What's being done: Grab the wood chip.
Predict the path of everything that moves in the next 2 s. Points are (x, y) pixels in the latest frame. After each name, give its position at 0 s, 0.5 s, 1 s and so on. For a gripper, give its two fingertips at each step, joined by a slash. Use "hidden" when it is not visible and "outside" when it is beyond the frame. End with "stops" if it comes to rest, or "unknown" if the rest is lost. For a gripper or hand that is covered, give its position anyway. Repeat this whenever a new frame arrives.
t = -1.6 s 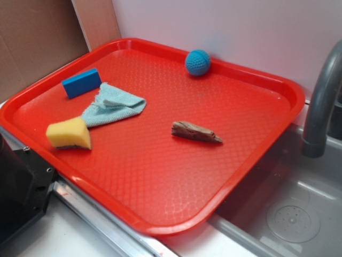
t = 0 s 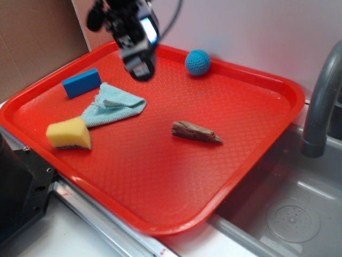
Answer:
brown wood chip: (194, 132) (194, 132) (195, 133) (182, 112) (158, 78)
robot's right gripper: (155, 39)/(152, 66) (198, 105)/(193, 136) (213, 128)/(210, 155) (210, 135)/(208, 152) (174, 85)/(180, 97)

